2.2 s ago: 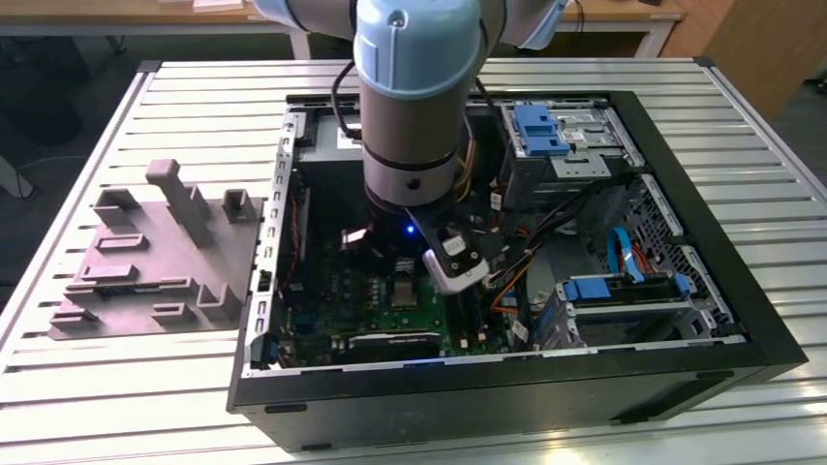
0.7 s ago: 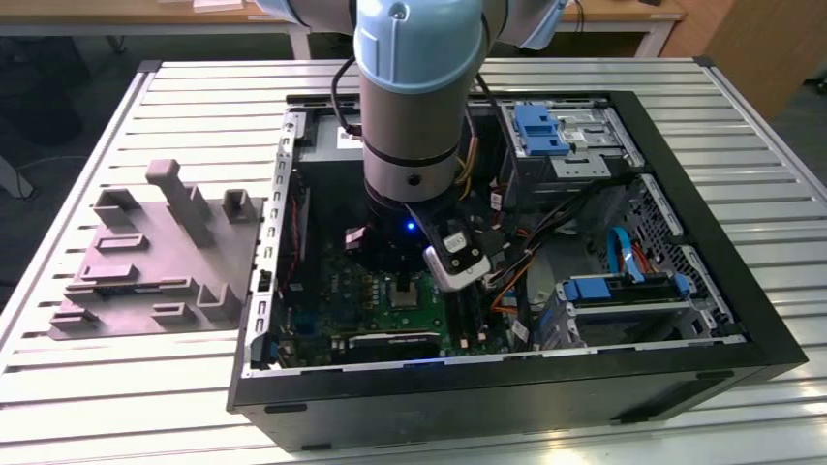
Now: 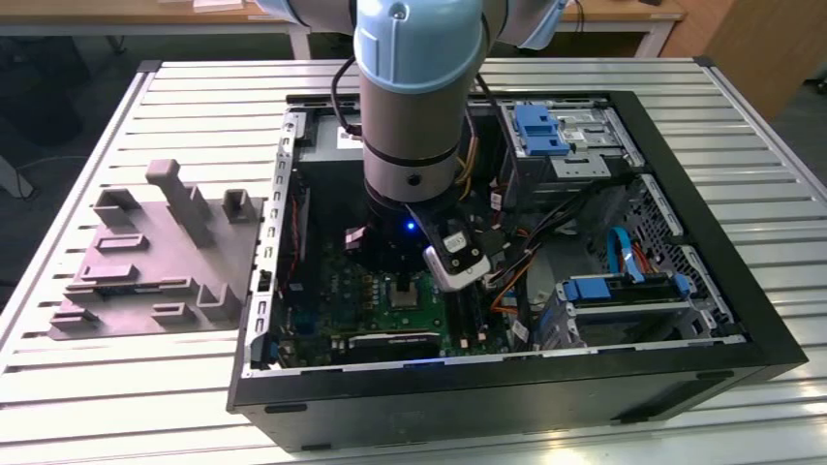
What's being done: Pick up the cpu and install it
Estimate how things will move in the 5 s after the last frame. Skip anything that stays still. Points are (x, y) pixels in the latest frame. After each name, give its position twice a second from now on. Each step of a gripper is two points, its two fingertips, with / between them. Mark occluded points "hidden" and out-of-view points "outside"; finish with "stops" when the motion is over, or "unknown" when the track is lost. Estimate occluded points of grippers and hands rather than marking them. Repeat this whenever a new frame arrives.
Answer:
gripper: (407, 288)/(407, 288) (407, 286)/(406, 286) (407, 280)/(407, 280) (407, 270)/(407, 270) (408, 258)/(407, 258) stops

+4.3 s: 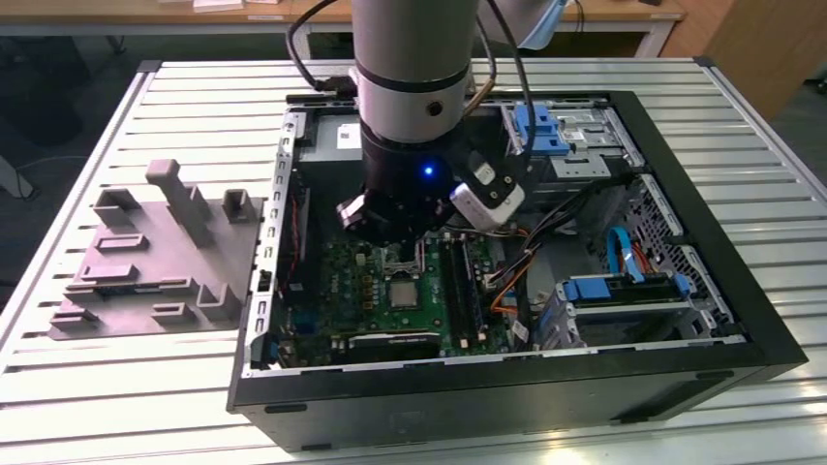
gripper: (408, 258)/(408, 259) (411, 258)/(411, 259) (414, 258)/(413, 258) (416, 257)/(415, 258) (420, 257)/(420, 257) (430, 253)/(429, 253) (434, 252)/(433, 252) (435, 253)/(434, 253) (437, 250)/(437, 250) (441, 241)/(440, 241) (440, 241)/(440, 241)

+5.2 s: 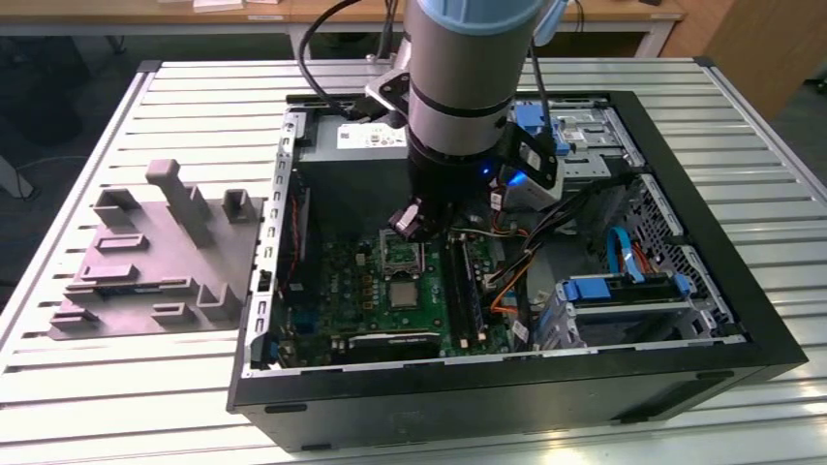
gripper: (440, 242)/(439, 242) (441, 241)/(441, 241) (444, 231)/(443, 232) (444, 227)/(443, 227) (444, 228)/(443, 228) (445, 225)/(445, 225) (445, 220)/(445, 220) (445, 221)/(444, 221) (444, 225)/(444, 225) stops

